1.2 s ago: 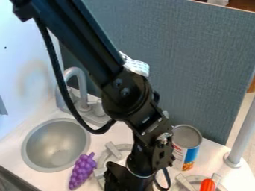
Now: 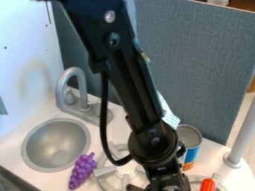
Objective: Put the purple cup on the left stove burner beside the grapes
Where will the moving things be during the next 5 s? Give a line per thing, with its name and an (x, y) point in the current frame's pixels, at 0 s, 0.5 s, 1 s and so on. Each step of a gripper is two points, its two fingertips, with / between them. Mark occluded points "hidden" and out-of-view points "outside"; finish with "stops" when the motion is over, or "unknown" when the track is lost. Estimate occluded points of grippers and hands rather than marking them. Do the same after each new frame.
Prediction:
purple cup: hidden hidden hidden (138, 187) (132, 162) (121, 146) (117, 146) (120, 151) (124, 156) (127, 160) (125, 161)
black robot gripper: outside outside outside outside (140, 169)/(143, 172) (128, 151)/(132, 154) (124, 151)/(127, 154) (127, 157)/(131, 160) (132, 162)/(135, 165) (135, 166)/(139, 169) (128, 163)/(136, 169)

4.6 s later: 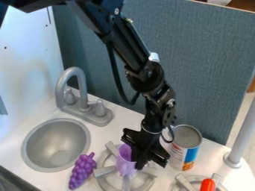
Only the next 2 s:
black robot gripper: (135, 166)/(139, 169) (126, 162)/(135, 169) (118, 147)/(141, 160) (146, 143)/(169, 158) (162, 141)/(186, 157)

